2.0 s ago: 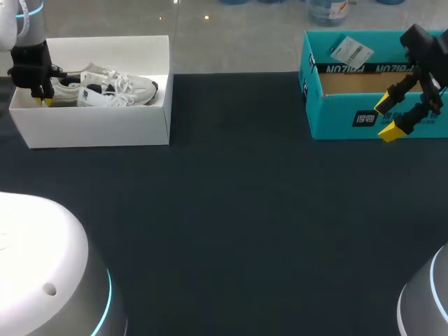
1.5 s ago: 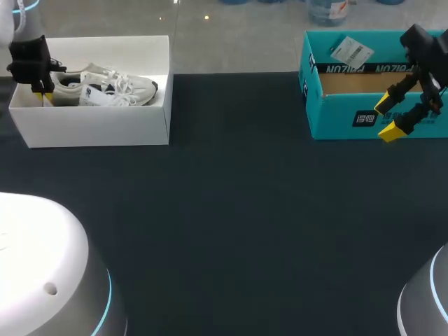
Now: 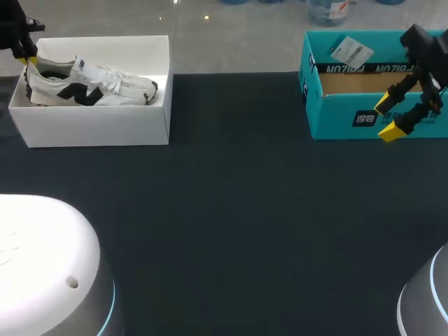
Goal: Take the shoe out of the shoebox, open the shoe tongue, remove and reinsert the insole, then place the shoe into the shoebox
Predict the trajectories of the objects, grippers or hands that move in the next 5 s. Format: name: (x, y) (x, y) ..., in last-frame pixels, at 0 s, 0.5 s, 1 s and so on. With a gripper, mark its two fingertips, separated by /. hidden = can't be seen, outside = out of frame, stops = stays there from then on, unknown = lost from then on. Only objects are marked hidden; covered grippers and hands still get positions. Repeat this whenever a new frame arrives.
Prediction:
white and black sneaker: (87, 93) (89, 65) (91, 38) (103, 56) (116, 87) (148, 147) (177, 197) (204, 234) (220, 244) (233, 252) (237, 259)
robot's left gripper: (34, 64)/(31, 64) (35, 37)/(32, 38) (32, 8)/(29, 8) (33, 8)/(29, 9) (57, 50)/(54, 50) (95, 104)/(92, 104) (124, 148)/(120, 148) (149, 187)/(146, 186) (164, 197)/(160, 196) (182, 207)/(179, 207) (184, 219)/(181, 219)

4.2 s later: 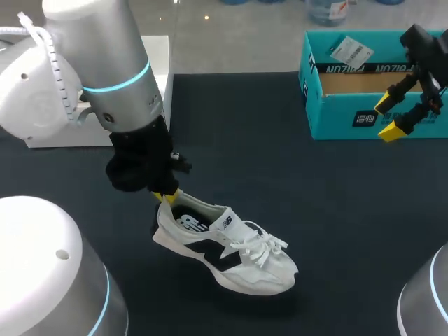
white and black sneaker: (225, 247) (237, 255) (237, 262) stops
robot's left gripper: (172, 201)/(168, 201) (184, 212)/(180, 211) (184, 222)/(181, 222) (183, 228)/(180, 227) (195, 228)/(170, 223) (187, 197)/(150, 195) (185, 196)/(147, 194) (176, 197)/(139, 204) (146, 201)/(114, 224) (139, 202)/(111, 231) (136, 184)/(112, 219)

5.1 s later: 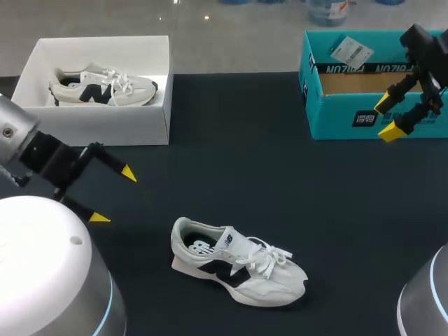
robot's left gripper: (133, 183)/(111, 219) (118, 190)/(107, 227) (110, 201)/(98, 236) (109, 209)/(99, 243) (109, 211)/(99, 244) (112, 213)/(101, 247) (137, 215)/(124, 249) (161, 218)/(147, 250) (177, 221)/(161, 253) (189, 228)/(172, 259) (193, 234)/(175, 264)

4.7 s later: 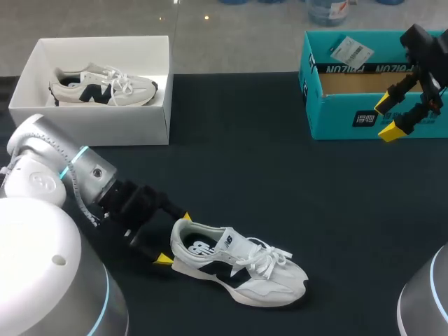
robot's left gripper: (191, 231)/(173, 262) (191, 235)/(174, 266) (192, 238)/(175, 268) (189, 242)/(177, 268) (188, 246)/(178, 272) (188, 247)/(180, 273) (187, 247)/(180, 273) (183, 241)/(175, 272) (185, 245)/(177, 277) (184, 247)/(175, 279) (188, 248)/(180, 281)

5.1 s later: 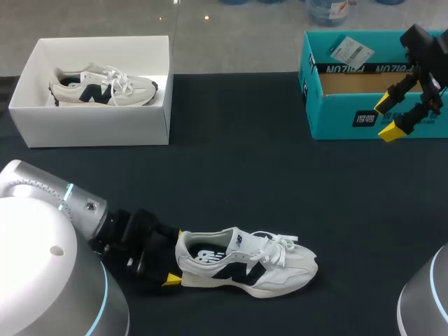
robot's right gripper: (382, 139)/(378, 114) (382, 139)/(378, 114) (382, 139)/(378, 114) (382, 139)/(378, 114) (382, 139)/(378, 114) (380, 143)/(378, 121) (346, 175)/(362, 159) (334, 189)/(355, 174) (328, 201)/(353, 188) (281, 225)/(322, 222) (269, 226)/(312, 222)

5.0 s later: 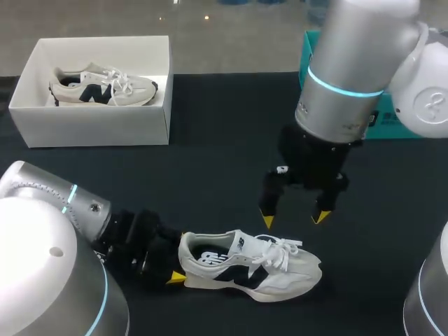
robot's right gripper: (269, 226)/(312, 222) (267, 225)/(310, 221) (247, 221)/(292, 225) (224, 229)/(269, 235) (220, 238)/(264, 240) (224, 244)/(266, 243) (236, 252)/(263, 250) (260, 250)/(261, 249) (282, 243)/(284, 243) (275, 237)/(289, 239) (290, 236)/(292, 236)

